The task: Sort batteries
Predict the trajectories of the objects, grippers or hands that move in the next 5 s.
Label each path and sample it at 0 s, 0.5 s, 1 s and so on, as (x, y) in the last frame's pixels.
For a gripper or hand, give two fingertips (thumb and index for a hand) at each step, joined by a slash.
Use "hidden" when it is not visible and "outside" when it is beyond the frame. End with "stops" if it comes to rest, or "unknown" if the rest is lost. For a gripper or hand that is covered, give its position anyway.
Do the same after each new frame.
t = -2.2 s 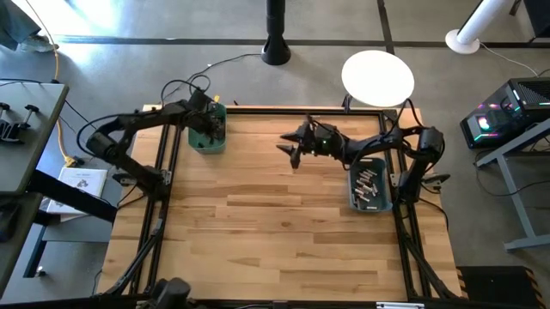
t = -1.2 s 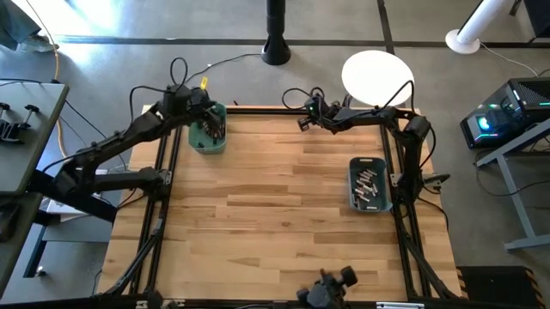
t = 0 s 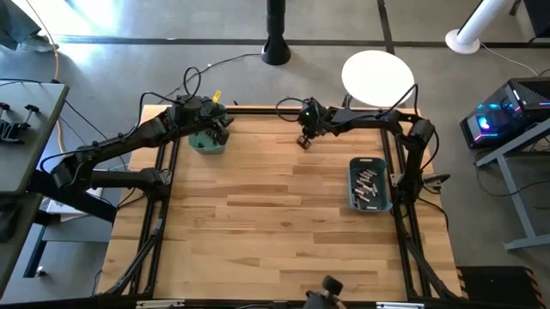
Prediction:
blue-gray battery bin: (370, 185) (370, 185) (370, 185) (370, 185) (370, 185) (370, 185) (370, 185) (370, 185) (370, 185) (367, 182) (351, 170)
hand on the right: (334, 307)/(336, 300) (337, 300)/(343, 289) (345, 307)/(350, 300) outside outside outside outside outside outside outside outside
robot's left gripper: (227, 111)/(233, 119) (229, 113)/(234, 121) (230, 115)/(235, 123) (233, 118)/(237, 127) (236, 122)/(241, 131) (245, 121)/(249, 130) (251, 124)/(255, 133) (249, 128)/(252, 137) (248, 146)/(252, 156) (239, 146)/(243, 156) (237, 147)/(242, 157)
robot's right gripper: (304, 130)/(304, 129) (318, 142)/(315, 132) (324, 145)/(323, 142) (298, 145)/(298, 145) (337, 147)/(337, 146) (364, 192)/(365, 192) (363, 193)/(369, 191) (356, 188)/(364, 179) (366, 215)/(368, 203) (359, 212)/(359, 210) (344, 199)/(344, 198)

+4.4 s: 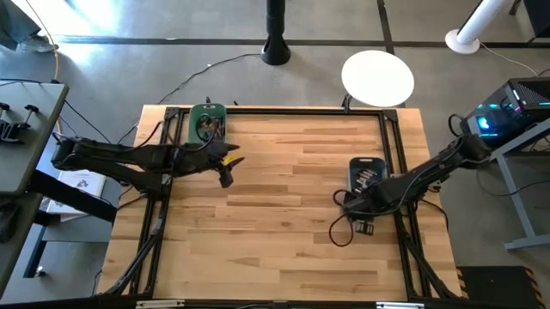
green battery bin: (207, 129) (207, 129) (207, 129) (207, 129) (207, 129) (207, 129) (207, 129) (207, 129) (207, 129) (207, 129) (231, 133)
blue-gray battery bin: (370, 185) (354, 173) (339, 159) (322, 142) (309, 130) (305, 128) stops
robot's left gripper: (240, 147)/(244, 157) (237, 147)/(242, 157) (237, 147)/(242, 157) (237, 147)/(242, 157) (237, 147)/(242, 157) (236, 151)/(240, 161) (228, 152)/(233, 162) (213, 141)/(220, 148) (219, 140)/(225, 148) (220, 147)/(223, 150) (241, 155)/(241, 155)
robot's right gripper: (361, 213)/(362, 210) (348, 202)/(348, 202) (326, 180)/(326, 180) (313, 159)/(313, 159) (301, 156)/(301, 156) (295, 150)/(296, 149) (292, 147)/(294, 139) (292, 162)/(292, 153) (320, 214)/(319, 204) (328, 218)/(329, 208) (327, 217)/(329, 206)

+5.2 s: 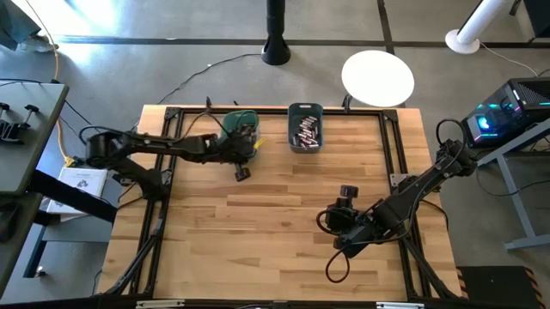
green battery bin: (239, 135) (251, 132) (264, 128) (270, 127) stops
robot's left gripper: (251, 155)/(251, 155) (274, 153)/(274, 153) (283, 145)/(283, 147) (279, 131)/(282, 140) (241, 124)/(245, 134) (215, 126)/(219, 134) (204, 136)/(206, 145) (213, 156)/(214, 161) (216, 166)/(216, 166) (217, 167)/(217, 167) (216, 176)/(216, 176)
robot's right gripper: (327, 217)/(329, 206) (327, 217)/(328, 206) (325, 218)/(326, 208) (318, 210)/(319, 199) (305, 194)/(305, 184) (337, 174)/(336, 164) (351, 173)/(350, 164) (346, 173)/(346, 172) (341, 177)/(341, 177) (340, 178)/(340, 178) (343, 183)/(343, 182)

